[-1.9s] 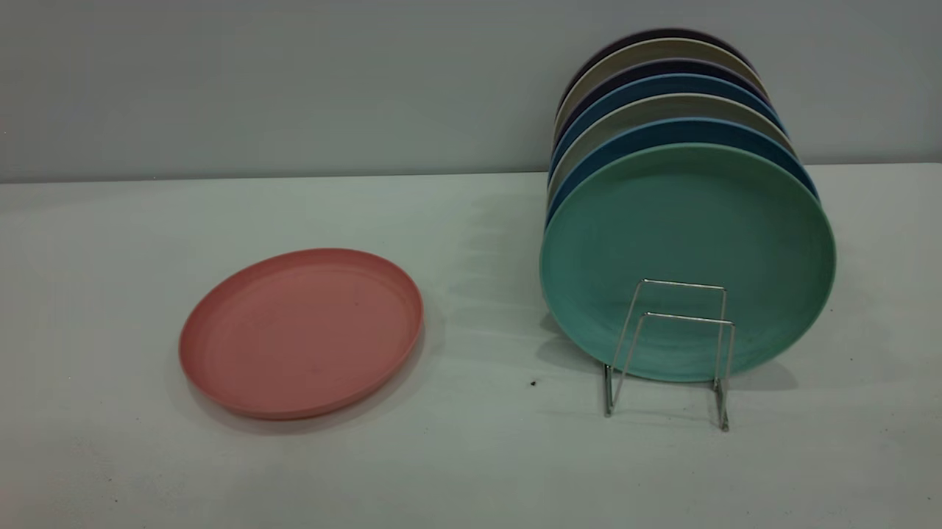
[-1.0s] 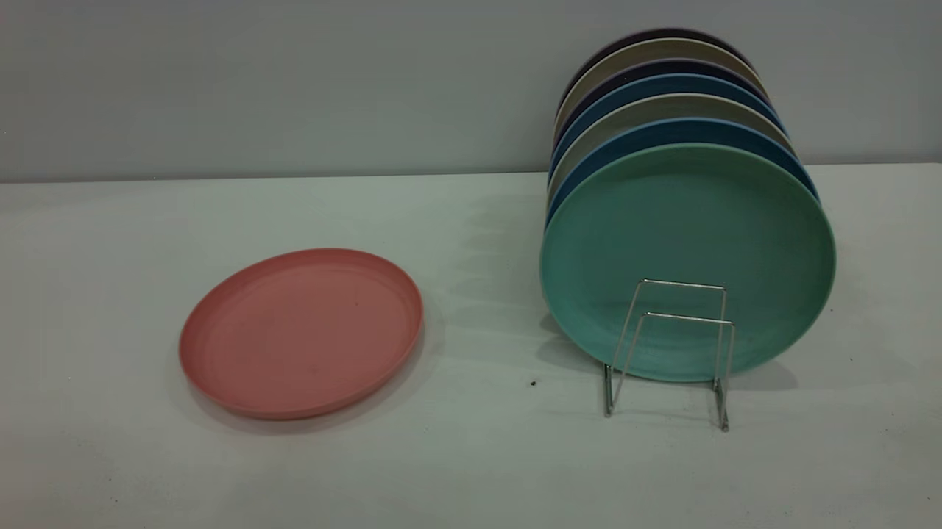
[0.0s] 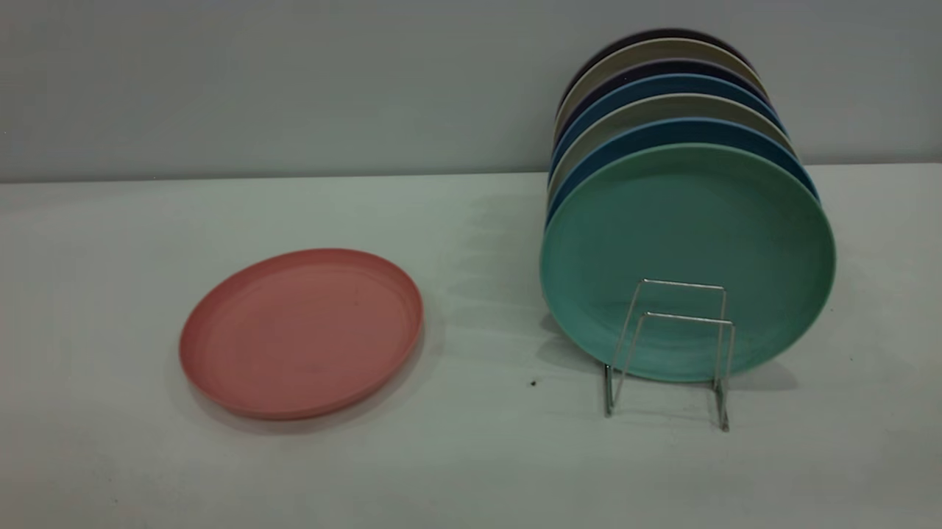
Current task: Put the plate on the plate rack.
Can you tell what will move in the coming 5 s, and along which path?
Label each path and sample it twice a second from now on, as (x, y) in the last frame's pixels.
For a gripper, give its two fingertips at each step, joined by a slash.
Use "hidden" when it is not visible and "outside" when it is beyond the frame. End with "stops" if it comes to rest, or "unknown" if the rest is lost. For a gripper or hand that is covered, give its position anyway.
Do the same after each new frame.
pink plate: (302, 334) (302, 334) (302, 334) (302, 334) (302, 334) (302, 334) (303, 336) (306, 340) (309, 344) (312, 315) (324, 190)
robot's left gripper: outside outside outside (6, 194)/(38, 173) (67, 295)/(96, 277) (121, 319)/(153, 302) (160, 322)/(192, 307) (182, 345)/(215, 329) (208, 339)/(216, 335) (217, 325)/(218, 324) (219, 186)/(219, 186)

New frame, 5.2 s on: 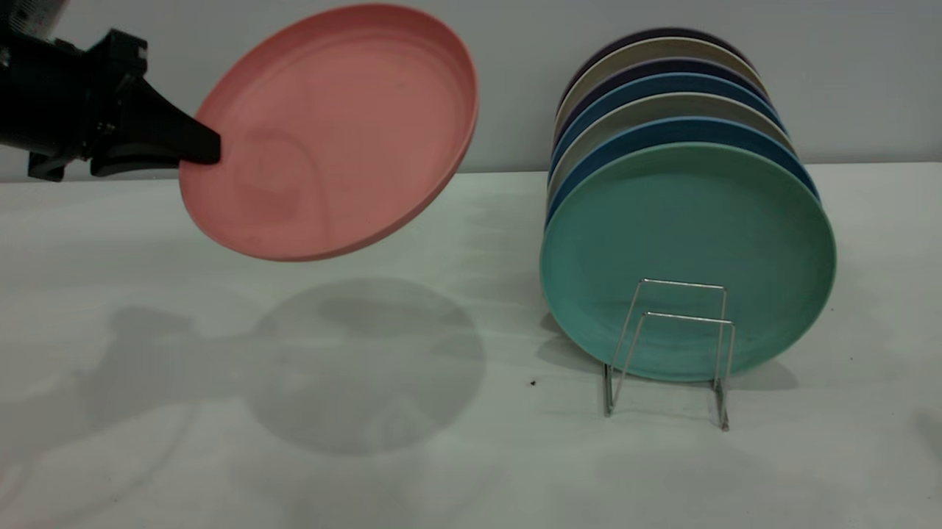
pink plate: (330, 132) (444, 211) (553, 291) (614, 311) (648, 321) (670, 336) (706, 296) (713, 174) (714, 172) (715, 169) (714, 182)
robot's left gripper: (216, 150)/(217, 150) (308, 214)/(309, 213) (397, 261)/(398, 260) (446, 262)/(447, 262) (491, 280)/(492, 280) (482, 283)/(488, 283) (439, 185)/(479, 172) (284, 113)/(321, 91) (259, 109)/(295, 86) stops
robot's right gripper: outside (913, 154)/(938, 181) (829, 216)/(859, 243) (802, 248)/(834, 281) (694, 308)/(724, 334) (714, 360)/(727, 362) (772, 313)/(783, 305) (780, 116)/(787, 100) (766, 133)/(772, 116) (765, 133)/(770, 117) (766, 166)/(770, 150)

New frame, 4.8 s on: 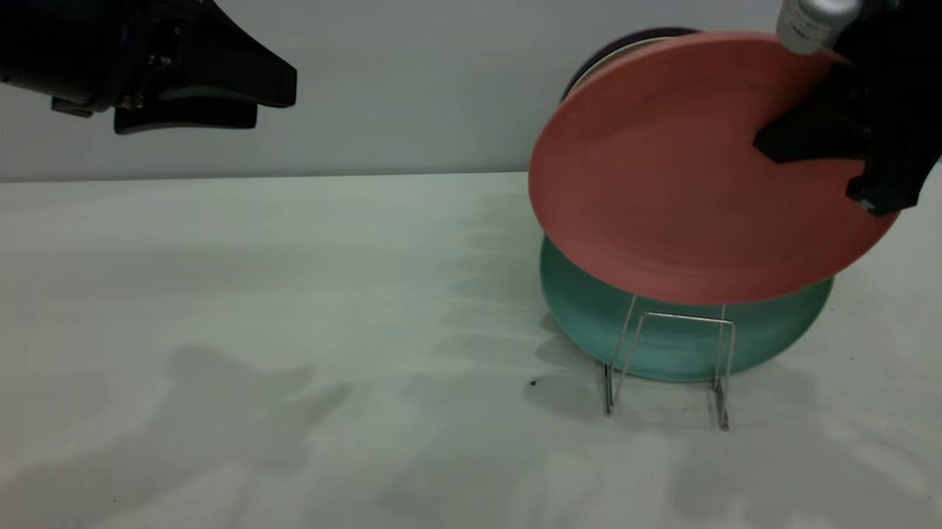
pink plate: (715, 168) (713, 198) (710, 228) (704, 248) (701, 270) (695, 294) (703, 294) (712, 293) stops
robot's left gripper: (259, 108)/(295, 86) (259, 108)/(295, 86) (259, 108)/(295, 87) (259, 108)/(295, 87) (258, 108)/(294, 87) (258, 108)/(294, 87) (258, 108)/(294, 87) (258, 108)/(294, 87) (258, 107)/(294, 86) outside outside
robot's right gripper: (767, 149)/(772, 133) (762, 186)/(767, 171) (756, 212)/(760, 197) (743, 221)/(747, 207) (738, 245)/(742, 231) (736, 258)/(745, 219) (742, 249)/(759, 191) (744, 206)/(766, 148) (782, 164)/(806, 106) outside outside

